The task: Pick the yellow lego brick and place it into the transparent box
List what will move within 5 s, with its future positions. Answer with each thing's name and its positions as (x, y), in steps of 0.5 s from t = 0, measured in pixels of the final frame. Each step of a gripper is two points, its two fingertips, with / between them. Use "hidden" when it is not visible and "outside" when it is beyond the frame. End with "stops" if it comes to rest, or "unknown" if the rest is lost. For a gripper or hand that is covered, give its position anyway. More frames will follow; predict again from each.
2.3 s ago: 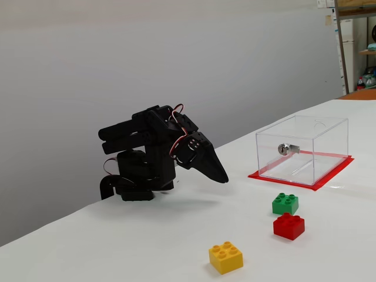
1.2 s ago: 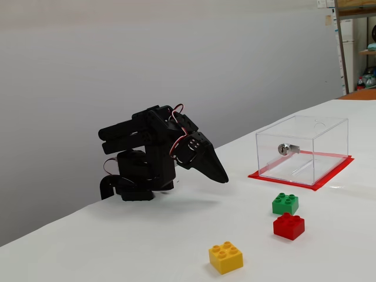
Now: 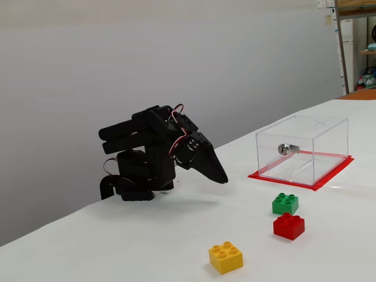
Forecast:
gripper: (222, 191)/(222, 191) (224, 160)/(224, 160) (220, 135)/(220, 135) (188, 189)/(188, 189) (189, 203)/(151, 212) (208, 191)/(157, 205) (223, 216)/(173, 232) (237, 227)/(191, 245) (238, 233)/(189, 252) (244, 251)/(195, 272) (247, 257)/(200, 278)

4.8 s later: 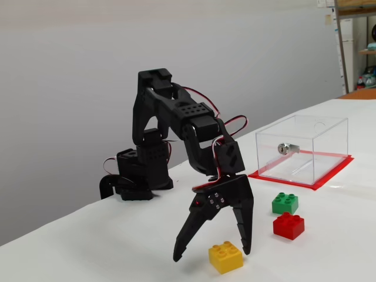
yellow lego brick: (226, 257) (229, 256) (233, 255) (236, 254) (257, 195) (278, 135) (293, 87) (296, 88) (302, 96) (299, 100) (309, 123)
gripper: (244, 256)/(196, 277) (246, 257)/(199, 278) (247, 261)/(221, 273) (247, 261)/(233, 268) (267, 204)/(254, 210) (294, 120)/(287, 124) (299, 88)/(301, 90) (295, 88)/(300, 90) (305, 92)/(310, 94) (298, 100)/(303, 102) (298, 100)/(307, 103)

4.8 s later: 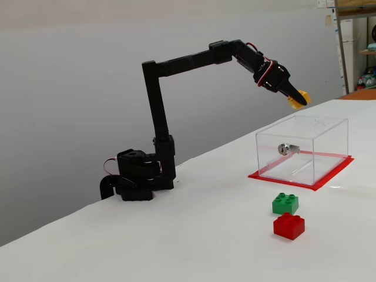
yellow lego brick: (299, 100) (325, 158) stops
gripper: (298, 100)/(303, 102) (298, 100)/(310, 104) (298, 99)/(308, 103) (295, 78)/(295, 78) (266, 112)/(266, 112) (234, 130)/(234, 130) (219, 159)/(218, 159) (220, 183)/(219, 183) (219, 191)/(219, 191) (218, 192)/(218, 192) (224, 190)/(224, 190)

